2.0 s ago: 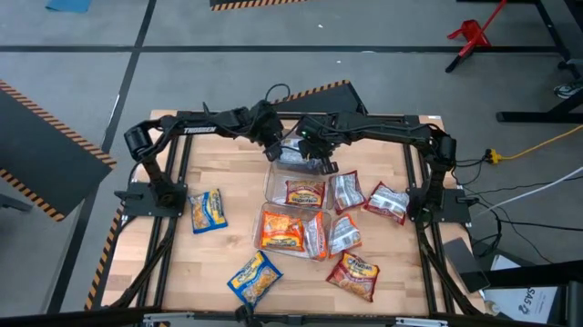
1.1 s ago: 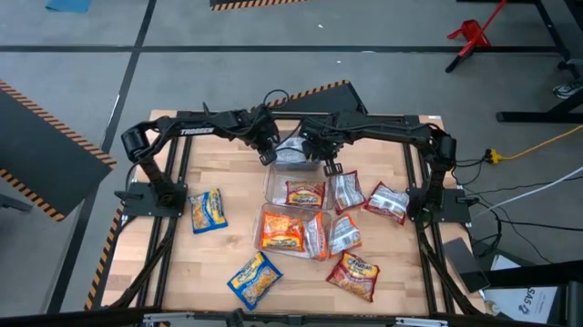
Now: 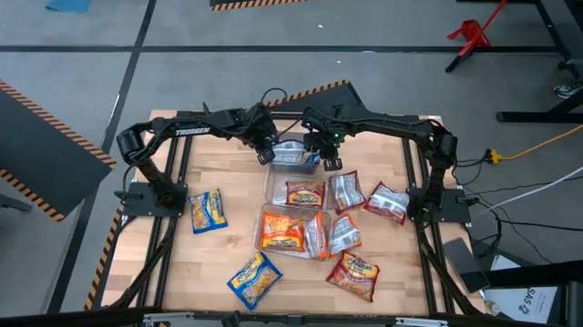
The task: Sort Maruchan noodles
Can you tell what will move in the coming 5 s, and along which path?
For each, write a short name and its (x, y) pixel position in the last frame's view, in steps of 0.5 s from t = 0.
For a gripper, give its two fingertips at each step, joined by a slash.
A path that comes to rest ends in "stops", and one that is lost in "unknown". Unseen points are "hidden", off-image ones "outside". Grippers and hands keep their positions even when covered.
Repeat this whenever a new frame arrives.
blue noodle packet: (208, 211) (208, 211) (208, 211) (208, 211) (208, 212) (209, 218) (216, 219) (228, 199) (246, 167) (268, 144) (288, 129)
robot's left gripper: (270, 147)/(270, 147) (237, 155)/(237, 157) (220, 174)/(224, 184) (206, 178)/(212, 187) (205, 191)/(211, 199) (205, 208)/(212, 213) (209, 208)/(209, 209) (224, 191)/(225, 191) (234, 153)/(235, 153) (264, 117)/(264, 117) (285, 119)/(286, 119)
robot's right gripper: (321, 156)/(320, 150) (324, 161)/(323, 153) (327, 165)/(325, 158) (328, 166)/(326, 159) (328, 167)/(326, 159) (330, 167)/(328, 160) (331, 166)/(329, 159) (338, 157)/(336, 149) (349, 150)/(348, 141) (353, 147)/(352, 138) (353, 147)/(353, 138)

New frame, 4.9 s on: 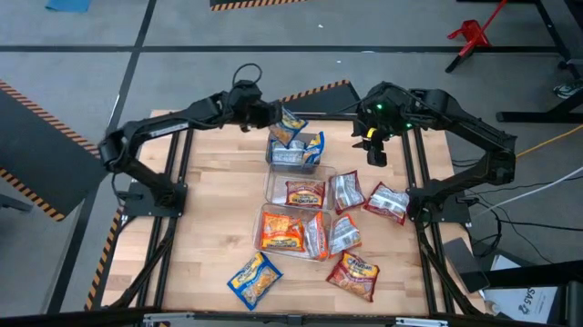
blue noodle packet: (286, 126) (298, 138) (300, 141) (295, 143) (294, 143) (292, 146) stops
robot's left gripper: (281, 119)/(281, 119) (296, 130)/(297, 130) (294, 132)/(296, 131) (295, 138)/(300, 137) (280, 114)/(285, 115) (282, 131)/(286, 133) (282, 136)/(286, 138) (269, 134)/(273, 137) (271, 138)/(275, 140) (277, 130)/(281, 132) (283, 139)/(287, 142)
robot's right gripper: (353, 146)/(353, 138) (354, 148)/(354, 139) (355, 148)/(354, 139) (355, 148)/(354, 139) (354, 148)/(354, 139) (352, 146)/(352, 137) (331, 146)/(330, 137) (303, 147)/(301, 140) (301, 149)/(300, 142) (302, 161)/(300, 155) (297, 148)/(296, 141)

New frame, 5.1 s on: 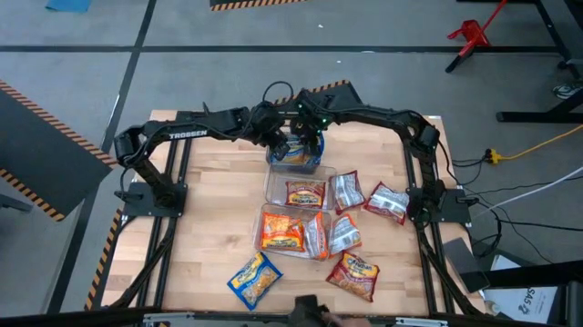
robot's left gripper: (283, 141)/(286, 144) (283, 145)/(285, 149) (276, 135)/(279, 138) (278, 141)/(281, 144) (278, 134)/(282, 137) (257, 115)/(261, 118) (251, 112)/(255, 115) (243, 153)/(246, 156) (243, 229)/(246, 235) (246, 249)/(252, 260) (249, 255)/(255, 267)
robot's right gripper: (299, 144)/(298, 137) (303, 134)/(303, 128) (303, 132)/(302, 125) (300, 143)/(299, 136) (295, 134)/(294, 127) (294, 136)/(295, 129) (297, 144)/(298, 137) (306, 129)/(307, 122) (331, 117)/(332, 108) (334, 122)/(335, 113) (334, 123)/(336, 114)

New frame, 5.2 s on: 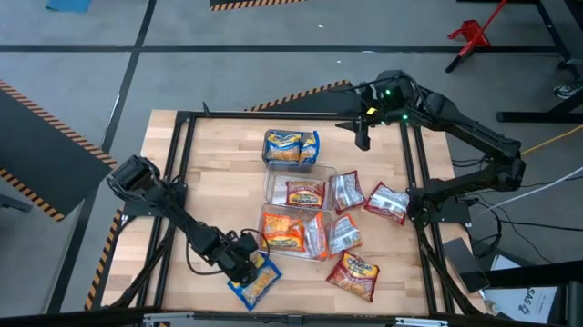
blue noodle packet: (254, 280) (254, 280) (246, 258) (238, 236) (230, 213) (241, 174) (253, 134) (265, 118) (271, 141) (272, 145) (277, 148)
robot's left gripper: (250, 257)/(256, 268) (252, 262)/(254, 267) (244, 271)/(244, 271) (232, 246)/(232, 246) (231, 208)/(231, 208) (235, 156)/(236, 156) (248, 123)/(249, 123) (264, 104)/(264, 104) (273, 134)/(274, 134) (275, 139)/(275, 139) (282, 141)/(282, 141)

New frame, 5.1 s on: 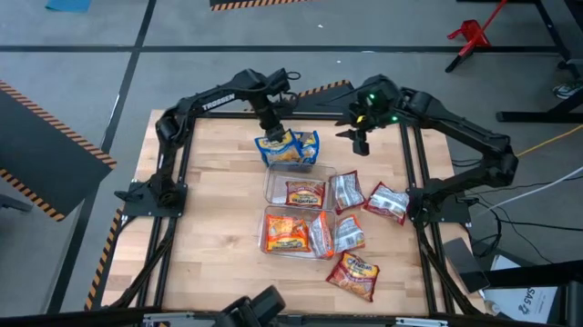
robot's left gripper: (281, 142)/(282, 142) (287, 138)/(287, 139) (294, 136)/(294, 142) (292, 128)/(292, 139) (288, 110)/(289, 121) (259, 64)/(266, 76) (253, 60)/(262, 71) (255, 64)/(263, 76) (260, 70)/(268, 82) (260, 72)/(267, 84) (268, 97)/(272, 110)
robot's right gripper: (336, 135)/(336, 126) (334, 137)/(334, 128) (333, 139)/(333, 130) (323, 139)/(322, 131) (303, 129)/(303, 121) (296, 129)/(297, 121) (279, 139)/(280, 131) (284, 137)/(287, 131) (288, 140)/(290, 134) (287, 133)/(290, 127) (345, 125)/(348, 118)

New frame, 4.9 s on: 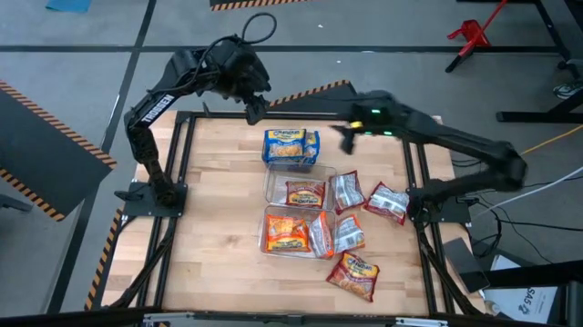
dark red noodle packet: (347, 192) (347, 192) (347, 192) (347, 192) (347, 192) (353, 186) (355, 175) (356, 163) (356, 150) (356, 137) (351, 133)
robot's left gripper: (264, 92)/(269, 104) (288, 129)/(289, 143) (295, 158)/(294, 173) (293, 158)/(291, 173) (293, 158)/(291, 173) (295, 157)/(293, 172) (296, 152)/(295, 167) (314, 154)/(312, 167) (324, 139)/(324, 149) (325, 138)/(327, 147) (331, 132)/(332, 140)
robot's right gripper: (327, 126)/(329, 118) (375, 165)/(379, 159) (365, 179)/(371, 173) (359, 189)/(370, 178) (352, 193)/(365, 184) (357, 190)/(364, 185) (358, 180)/(358, 180) (365, 158)/(365, 158) (366, 153)/(366, 153) (366, 134)/(366, 134) (363, 128)/(363, 128)

